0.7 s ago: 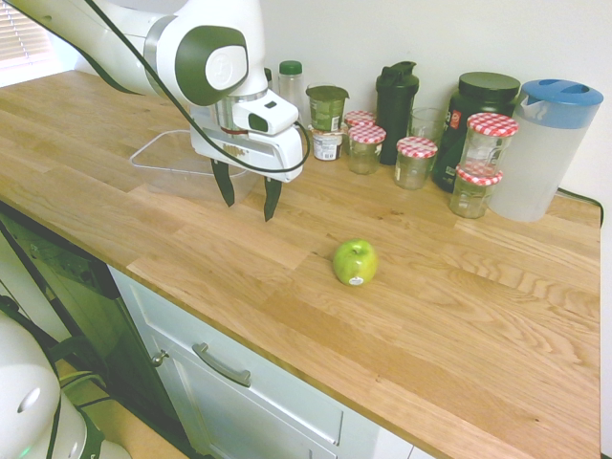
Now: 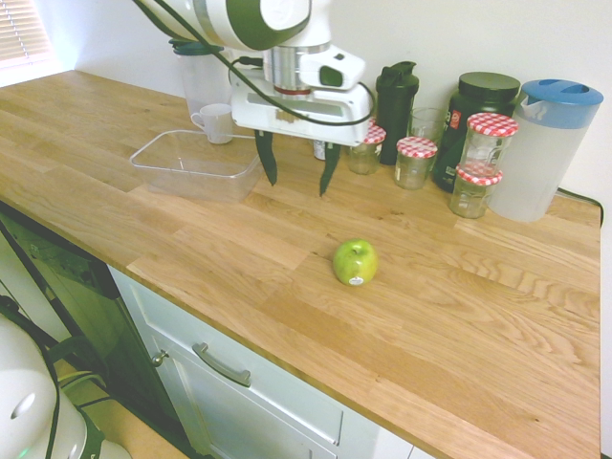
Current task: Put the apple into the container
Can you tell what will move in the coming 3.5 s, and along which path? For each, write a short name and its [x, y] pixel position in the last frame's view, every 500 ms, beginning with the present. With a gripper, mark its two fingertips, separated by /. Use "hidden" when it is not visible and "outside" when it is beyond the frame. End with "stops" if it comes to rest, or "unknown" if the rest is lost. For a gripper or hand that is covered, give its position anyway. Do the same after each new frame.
green apple: [355, 262] [355, 262] [355, 262] [355, 262] [359, 262] [335, 202] [261, 140] [214, 138]
gripper: [325, 192]/[280, 182] [380, 231]/[325, 227] [385, 252]/[333, 250] [382, 262]/[333, 260] [385, 266]/[336, 263] [383, 215]/[343, 210] [263, 129]/[232, 127] [229, 155]/[202, 153]

